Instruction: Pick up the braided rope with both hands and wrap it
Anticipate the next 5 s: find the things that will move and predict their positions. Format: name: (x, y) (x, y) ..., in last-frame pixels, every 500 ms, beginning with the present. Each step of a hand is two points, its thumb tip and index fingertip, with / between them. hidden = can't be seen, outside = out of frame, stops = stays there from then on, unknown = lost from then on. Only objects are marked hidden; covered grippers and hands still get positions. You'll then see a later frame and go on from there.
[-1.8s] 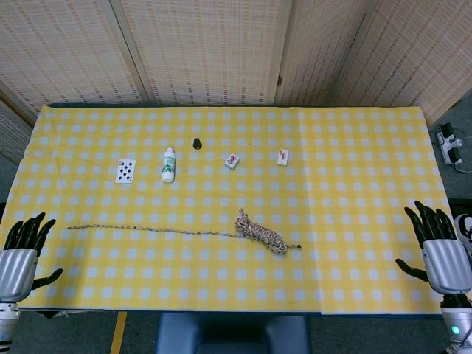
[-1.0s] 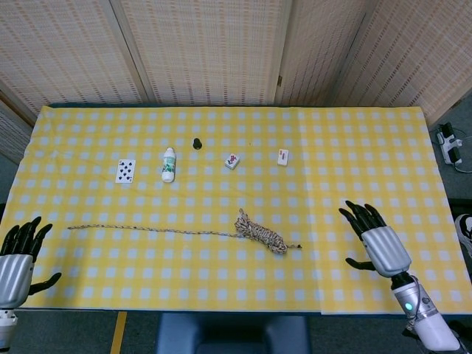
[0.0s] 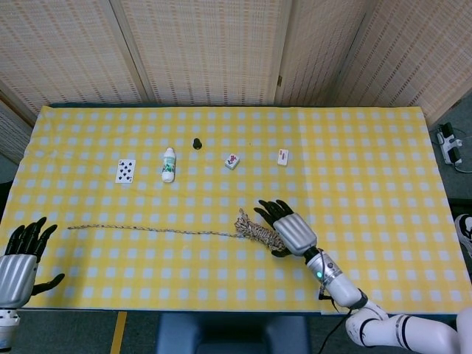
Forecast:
braided rope: (240, 232) (242, 230) (243, 230) (243, 230) (243, 230) (247, 225) (251, 222) (254, 218) stops
left hand: (64, 274)/(57, 225) (65, 275)/(58, 226) (65, 276)/(58, 227) (65, 276)/(58, 228) (66, 276)/(59, 228) (80, 266)/(78, 222) (108, 243)/(111, 217) (119, 227)/(122, 213) (118, 229)/(120, 218) (117, 228)/(119, 220) (117, 227)/(118, 223)
right hand: (272, 252)/(254, 209) (279, 239)/(264, 196) (275, 241)/(257, 200) (269, 236)/(258, 212) (266, 233)/(260, 219) (270, 228)/(265, 216) (275, 224)/(270, 212) (279, 221)/(274, 209) stops

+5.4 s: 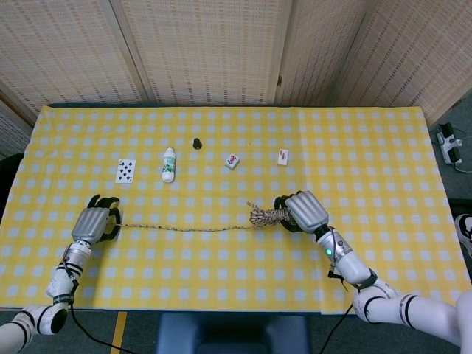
braided rope: (256, 218) (247, 233) (231, 239) (220, 236) (232, 203) (243, 194) (242, 202) (229, 228) (215, 253) (208, 258) (213, 240)
left hand: (119, 226)/(119, 222) (135, 216)/(136, 212) (171, 220)/(173, 216) (200, 230)/(202, 226) (183, 250)/(185, 245) (153, 242)/(155, 238) (150, 239)/(151, 235) (159, 230)/(161, 227) (174, 218)/(177, 214) (198, 215)/(200, 210) (204, 233)/(207, 228)
right hand: (281, 221)/(277, 209) (267, 237)/(261, 224) (244, 245)/(239, 231) (228, 243)/(225, 228) (238, 212)/(242, 195) (250, 205)/(254, 185) (250, 211)/(252, 192) (241, 237)/(238, 218) (227, 262)/(221, 245) (216, 267)/(212, 250) (211, 248)/(214, 230)

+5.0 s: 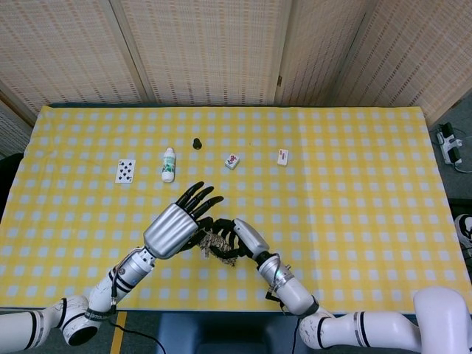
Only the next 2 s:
braided rope: (213, 240) (220, 215) (232, 204) (245, 202) (257, 201)
left hand: (204, 233)/(207, 228) (186, 239)/(188, 235) (169, 236)/(171, 232) (150, 229)/(154, 216) (127, 222)/(132, 193)
right hand: (211, 248)/(214, 230) (223, 226)/(226, 207) (237, 218)/(239, 196) (250, 216)/(251, 194) (261, 215)/(262, 193)

